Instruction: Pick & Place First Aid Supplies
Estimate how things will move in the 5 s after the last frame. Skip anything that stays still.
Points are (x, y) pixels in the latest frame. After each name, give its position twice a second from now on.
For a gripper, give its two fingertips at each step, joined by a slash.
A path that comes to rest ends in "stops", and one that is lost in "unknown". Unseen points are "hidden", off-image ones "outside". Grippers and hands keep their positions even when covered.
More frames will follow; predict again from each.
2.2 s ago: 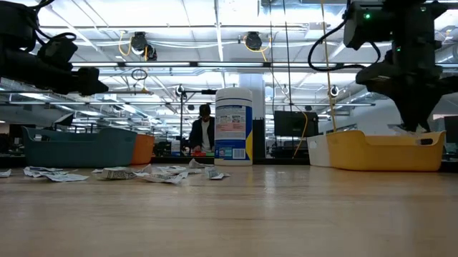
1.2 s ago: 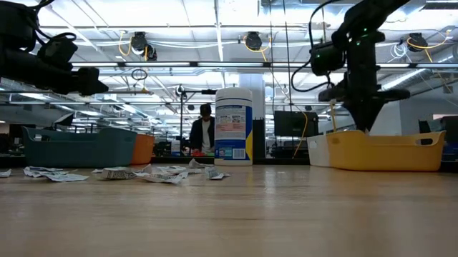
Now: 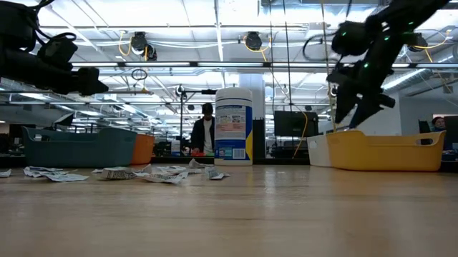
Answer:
robot's left gripper: (92, 87)/(109, 88) (92, 87)/(109, 88) (92, 87)/(109, 88) (92, 87)/(109, 88) (92, 87)/(109, 88) (92, 87)/(109, 88) (93, 83)/(110, 78) (101, 71)/(116, 63) (117, 78)/(134, 68) (123, 86)/(141, 79) (167, 92)/(182, 88)
robot's right gripper: (337, 116)/(349, 118) (335, 87)/(343, 95) (343, 88)/(350, 97) (349, 86)/(359, 94) stops

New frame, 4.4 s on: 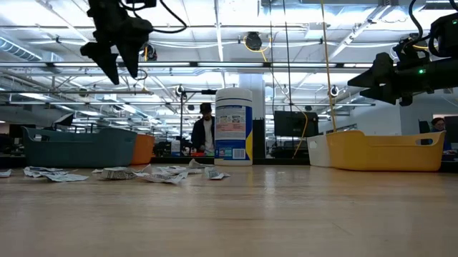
white first aid packet: (198, 165) (198, 165) (198, 165) (198, 165) (198, 165) (192, 156) (177, 135) (154, 123) (128, 115) (107, 120) hidden
robot's left gripper: (120, 86)/(138, 78) (160, 89)/(176, 84) (178, 112)/(191, 111) (193, 143)/(206, 143) (196, 164)/(208, 166) (195, 167)/(201, 168) (186, 136)/(186, 136) (152, 106)/(152, 106) (126, 111)/(126, 111) (110, 118)/(110, 118) (109, 149)/(109, 149)

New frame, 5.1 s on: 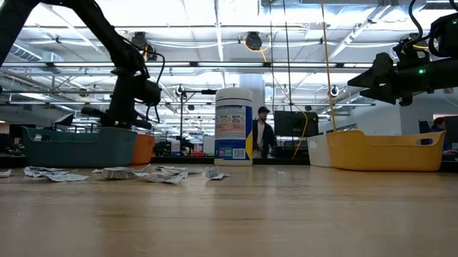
white first aid packet: (123, 173) (123, 173) (123, 173) (123, 173) (123, 173) (123, 173) (123, 173) (123, 173) (125, 166) (129, 154) (144, 124)
robot's left gripper: (109, 150)/(110, 150) (106, 145)/(116, 147) (113, 125)/(130, 126) (149, 114)/(162, 110) (160, 97)/(170, 88) (142, 78)/(151, 64) (121, 91)/(130, 78) (109, 147)/(119, 146) (115, 171)/(124, 174) (116, 174)/(116, 174) (143, 119)/(143, 119)

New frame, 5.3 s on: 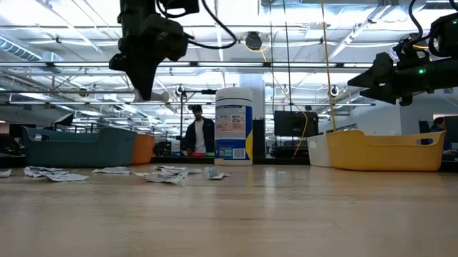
white first aid packet: (150, 97) (145, 105) hidden hidden hidden hidden hidden hidden hidden hidden hidden
robot's left gripper: (146, 99)/(146, 99) (142, 107)/(142, 107) (120, 117)/(120, 117) (132, 151)/(132, 151) (130, 150)/(135, 150) (132, 128)/(146, 126) (160, 119)/(175, 113) (159, 104)/(179, 96) (179, 101)/(201, 90) (194, 123)/(218, 115) (202, 170)/(229, 166)

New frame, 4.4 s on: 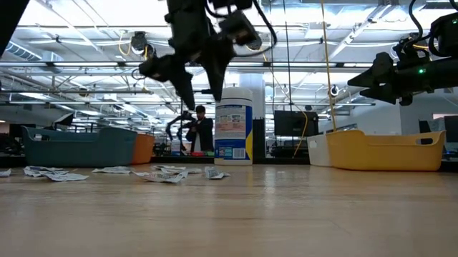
white first aid packet: (216, 173) (213, 171) (209, 168) (206, 165) (192, 99) (167, 87) (142, 101) (123, 111) hidden hidden hidden
robot's left gripper: (196, 109)/(220, 99) (202, 164)/(229, 160) (209, 169)/(219, 168) (205, 161)/(205, 161) (189, 99)/(189, 99) (163, 88)/(163, 88) (139, 102)/(139, 102) (121, 113)/(121, 113) (121, 146)/(121, 146) (118, 151)/(123, 152) (126, 136)/(139, 135)

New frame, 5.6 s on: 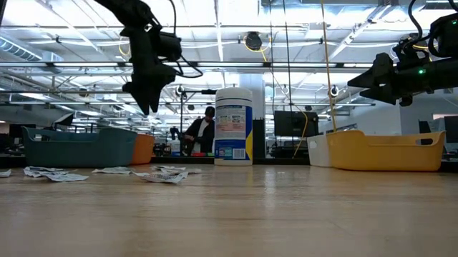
white first aid packet: (181, 171) (181, 171) (181, 171) (181, 171) (181, 171) (178, 166) (178, 146) (173, 103) (160, 91) hidden hidden
robot's left gripper: (148, 115)/(156, 112) (156, 107)/(165, 101) (150, 100)/(162, 92) (154, 135)/(167, 132) (184, 153)/(197, 151) (186, 167)/(195, 169) (188, 162)/(189, 162) (194, 98)/(194, 98) (170, 96)/(170, 96) (142, 110)/(142, 110) (130, 127)/(130, 127)

